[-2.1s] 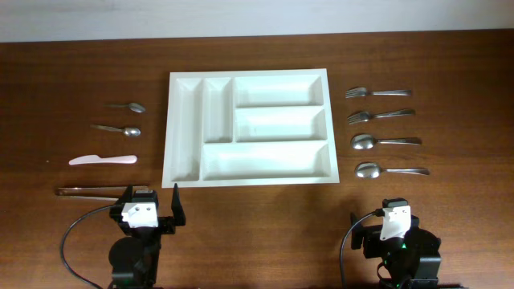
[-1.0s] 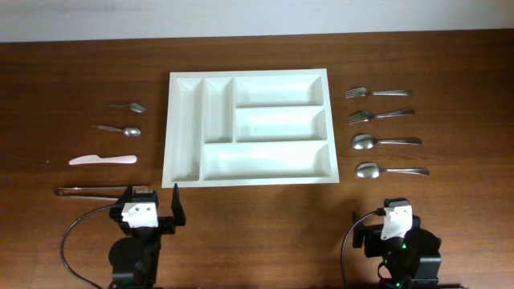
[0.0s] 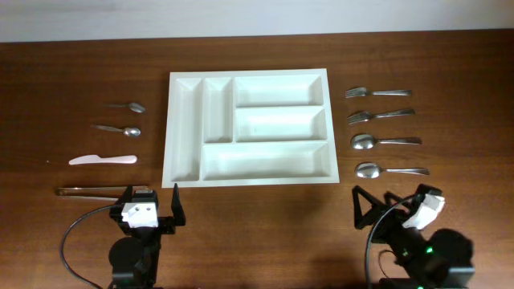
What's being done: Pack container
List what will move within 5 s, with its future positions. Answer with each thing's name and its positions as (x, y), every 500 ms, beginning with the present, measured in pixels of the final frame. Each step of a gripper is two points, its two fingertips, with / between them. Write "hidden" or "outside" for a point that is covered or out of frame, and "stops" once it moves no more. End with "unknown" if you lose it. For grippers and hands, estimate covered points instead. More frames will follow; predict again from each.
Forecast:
robot's right gripper: (356, 188)/(384, 193) (389, 181)/(437, 193) (372, 173)/(415, 181) (388, 116)/(436, 125) (432, 136)/(456, 172) (398, 152)/(413, 183) (390, 137)/(402, 170) (384, 154)/(395, 186) (388, 161)/(393, 178) (391, 169)/(391, 170) (393, 174)/(393, 174)

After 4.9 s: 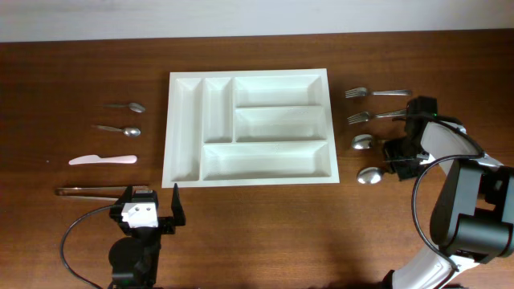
large metal spoon: (391, 169) (402, 154) (390, 134) (337, 104) (294, 84) (289, 90) (284, 95) (280, 95) (277, 96) (274, 96) (272, 96)
robot's right gripper: (392, 172)/(392, 172) (404, 154)/(404, 154) (390, 132)/(390, 132) (337, 95)/(337, 95) (293, 77)/(293, 77) (288, 86)/(288, 86) (282, 94)/(282, 94) (280, 92)/(280, 92) (279, 95)/(279, 95) (270, 65)/(278, 94) (281, 51)/(305, 77)

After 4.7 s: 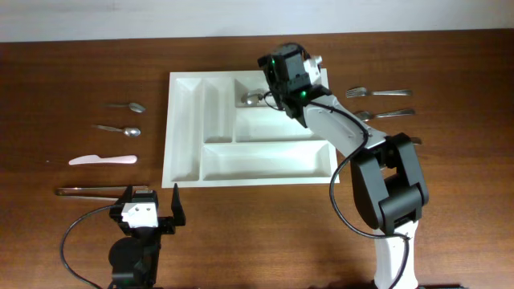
large metal spoon: (384, 141) (384, 141) (384, 141) (384, 141) (384, 141) (384, 141) (384, 141) (384, 141) (384, 141) (387, 126) (384, 96)
robot's right gripper: (266, 56)/(279, 87) (332, 61)/(360, 86) (369, 99)/(396, 128) (375, 126)/(387, 158) (385, 132)/(391, 162) (387, 119)/(391, 149) (381, 131)/(385, 158) (379, 146)/(379, 148) (379, 148)/(379, 148) (384, 128)/(384, 128) (386, 92)/(386, 92)

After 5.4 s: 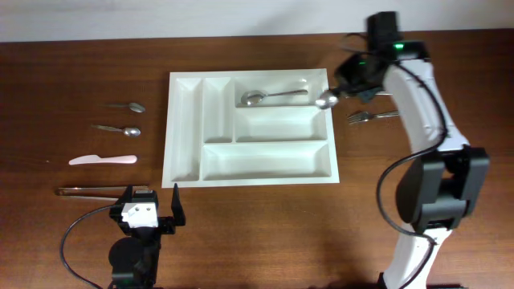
large metal spoon: (348, 90) (298, 87) (289, 79) (283, 87) (277, 90) (279, 99) stops
robot's right gripper: (338, 86)/(339, 86) (290, 82)/(291, 82) (283, 81)/(283, 81) (277, 82)/(277, 83) (273, 90)/(273, 90) (268, 74)/(270, 87) (286, 53)/(310, 70) (369, 71)/(390, 89) (371, 81)/(381, 106) (367, 98)/(375, 122) (375, 112)/(382, 134)

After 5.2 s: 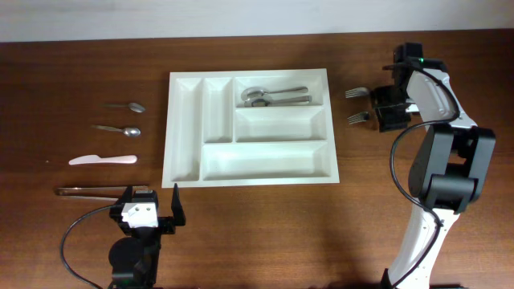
metal fork: (381, 116) (381, 116) (381, 115) (380, 116) (379, 117) (380, 109) (369, 102) (359, 96) (349, 89) (292, 106) (289, 116)
robot's right gripper: (375, 108)/(382, 130) (376, 101)/(382, 123) (372, 107)/(379, 128) (374, 119)/(374, 120) (373, 122)/(373, 122) (374, 112)/(374, 112) (376, 95)/(376, 95) (363, 92)/(363, 92) (336, 93)/(336, 93) (289, 108)/(289, 108) (287, 121)/(287, 121)

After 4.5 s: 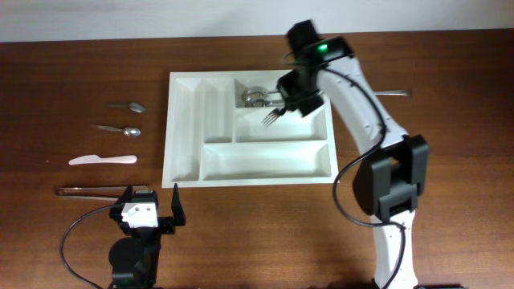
metal fork: (292, 106) (289, 116) (285, 113) (285, 119) (283, 123) stops
robot's right gripper: (289, 108)/(289, 108) (287, 121)/(287, 121) (283, 117)/(283, 117) (282, 124)/(282, 125) (281, 122)/(284, 129) (275, 101)/(283, 111) (342, 50)/(360, 73) (360, 67)/(370, 89) (365, 74)/(372, 96) (369, 82)/(376, 103) (371, 95)/(371, 96)

